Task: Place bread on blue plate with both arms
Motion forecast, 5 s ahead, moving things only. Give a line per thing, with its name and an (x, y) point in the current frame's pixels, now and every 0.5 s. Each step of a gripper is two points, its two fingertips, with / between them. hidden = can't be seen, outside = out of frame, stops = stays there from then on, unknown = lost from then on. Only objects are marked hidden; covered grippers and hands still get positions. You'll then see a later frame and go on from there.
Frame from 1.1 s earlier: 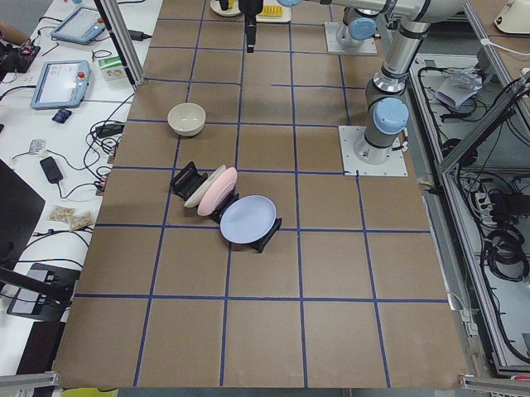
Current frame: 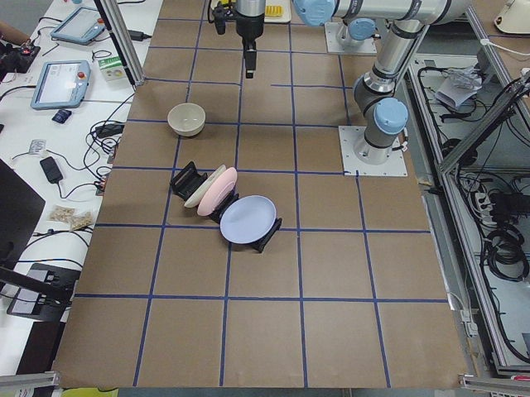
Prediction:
blue plate: (248, 219) (248, 219) (248, 219) (248, 219) (248, 219) (249, 220) (249, 221) (249, 222) (250, 198) (250, 152) (251, 105)
left gripper: (249, 78)/(249, 74) (269, 153)/(274, 148) (281, 209)/(289, 203) (278, 225)/(285, 219) (275, 240)/(282, 235) (273, 242)/(278, 238) (270, 240)/(275, 237) (267, 239)/(271, 236) (263, 214)/(266, 210) (260, 166)/(262, 162) (256, 119)/(258, 115)

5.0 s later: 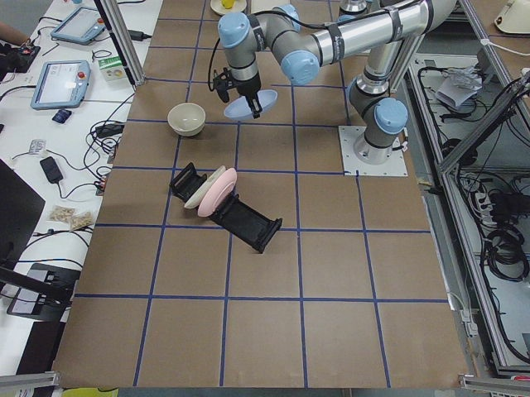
blue plate: (251, 104) (246, 88) (245, 78) (249, 80) stops
yellow ridged bread: hidden hidden (253, 20) (250, 40) (248, 58) (245, 73) (251, 77) (255, 81) stops
left gripper: (256, 117)/(258, 113) (251, 102)/(252, 98) (249, 91)/(249, 87) (248, 88)/(249, 83) (238, 78)/(239, 74) (242, 61)/(242, 57) (244, 61)/(244, 57) stops
right gripper: outside outside (250, 23)/(250, 19) (247, 43)/(247, 39) (245, 62)/(245, 57) (243, 76)/(243, 71) (249, 80)/(248, 76) (252, 82)/(250, 77) (249, 75)/(248, 69) (249, 60)/(248, 55) (249, 46)/(248, 41)

